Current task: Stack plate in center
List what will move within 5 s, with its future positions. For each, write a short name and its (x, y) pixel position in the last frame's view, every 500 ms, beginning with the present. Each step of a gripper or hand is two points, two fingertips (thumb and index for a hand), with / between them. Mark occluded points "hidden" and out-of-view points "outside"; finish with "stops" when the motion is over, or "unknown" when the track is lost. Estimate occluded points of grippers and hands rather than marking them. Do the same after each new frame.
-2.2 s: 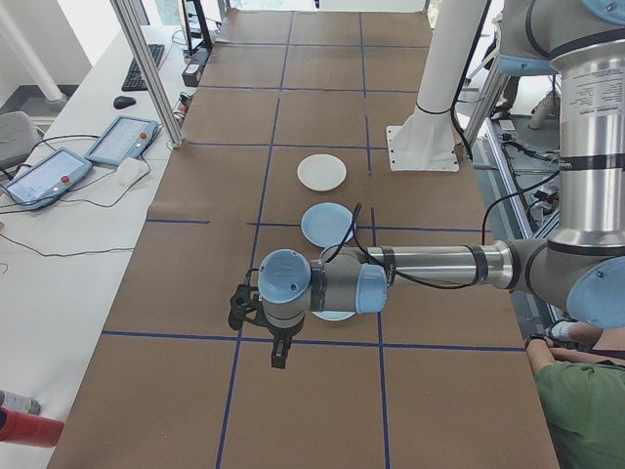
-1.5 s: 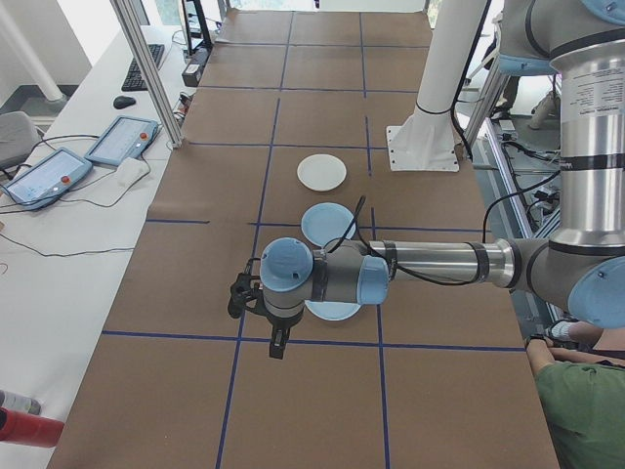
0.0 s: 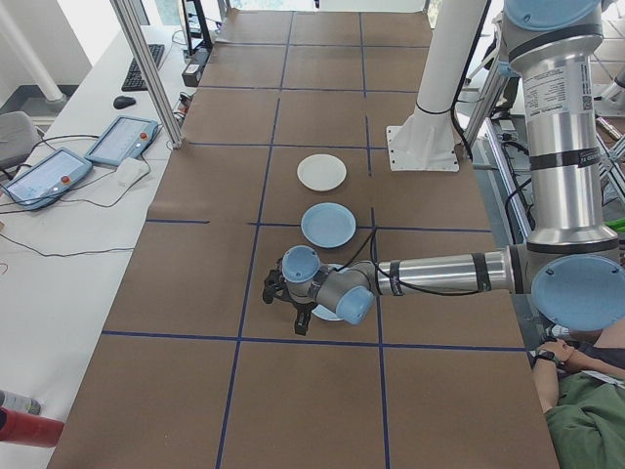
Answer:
light blue plate: (334, 292) (334, 292) (334, 292) (332, 285) (331, 276) (321, 261) (321, 241) (327, 225) stops
robot gripper: (300, 334)/(303, 328) (306, 331)/(309, 326) (312, 328)/(314, 324) (313, 324)/(316, 320) (314, 321)/(316, 317) (307, 309)/(309, 305) (307, 286)/(310, 283) (316, 264)/(319, 261) (323, 254)/(326, 251) (322, 245)/(325, 241) (322, 236)/(325, 231)
human hand on the left: (564, 345)/(572, 351) (564, 348)/(572, 353) (564, 351)/(572, 354) (563, 352)/(573, 354) (563, 352)/(573, 354) (562, 352)/(571, 354) (559, 348)/(560, 349) (555, 341)/(545, 339) (551, 334)/(539, 330) (550, 335)/(537, 332) (549, 335)/(535, 335)

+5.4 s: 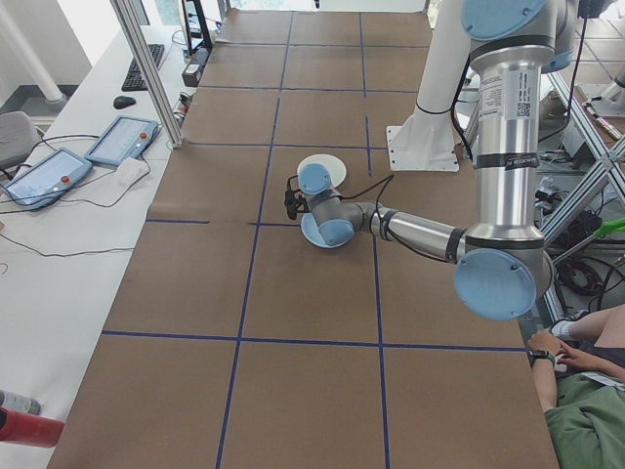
white plate: (321, 172) (321, 172) (321, 172) (321, 172) (325, 168) (329, 164) (332, 161) (333, 181) (333, 199) (330, 212) (328, 222)
robot gripper: (321, 229)/(324, 224) (325, 208)/(328, 204) (328, 191)/(331, 186) (330, 191)/(333, 188) (330, 189)/(333, 185) (330, 187)/(333, 183) (330, 186)/(333, 182) (327, 210)/(330, 206) (324, 233)/(327, 229) (319, 244)/(322, 241) (315, 253)/(318, 250)

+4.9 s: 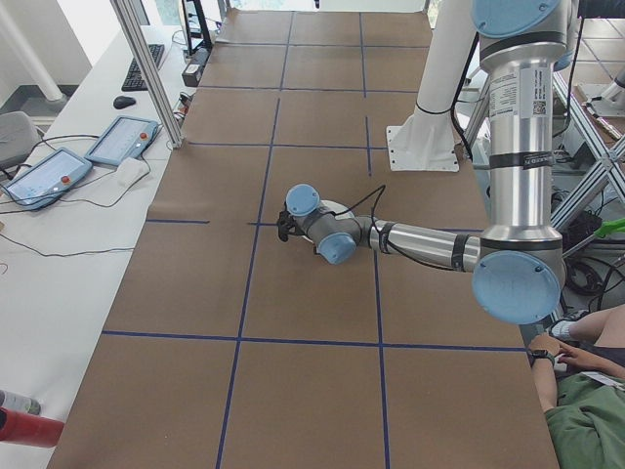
robot gripper: (315, 253)/(318, 250) (315, 253)/(317, 250) (316, 252)/(319, 249) (317, 252)/(320, 248) (318, 251)/(321, 247) (316, 253)/(319, 248) (309, 266)/(312, 261) (293, 302)/(295, 297) (277, 338)/(279, 332) (272, 355)/(274, 349) (274, 359)/(276, 353)

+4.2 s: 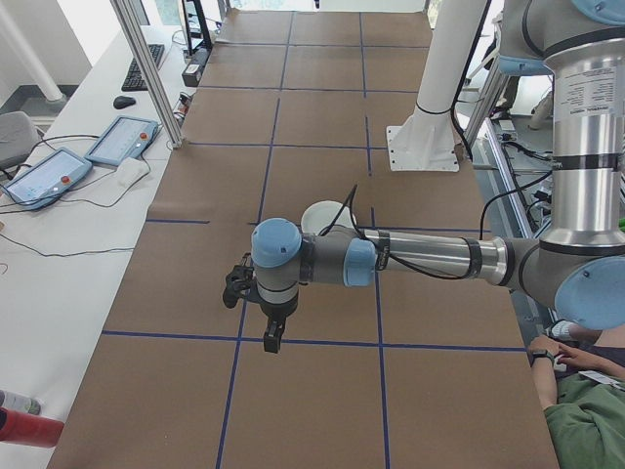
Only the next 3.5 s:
robot gripper: (270, 352)/(272, 346) (273, 356)/(275, 350) (275, 361)/(277, 355) (277, 365)/(279, 360) (279, 366)/(281, 361) (281, 367)/(283, 362) stops

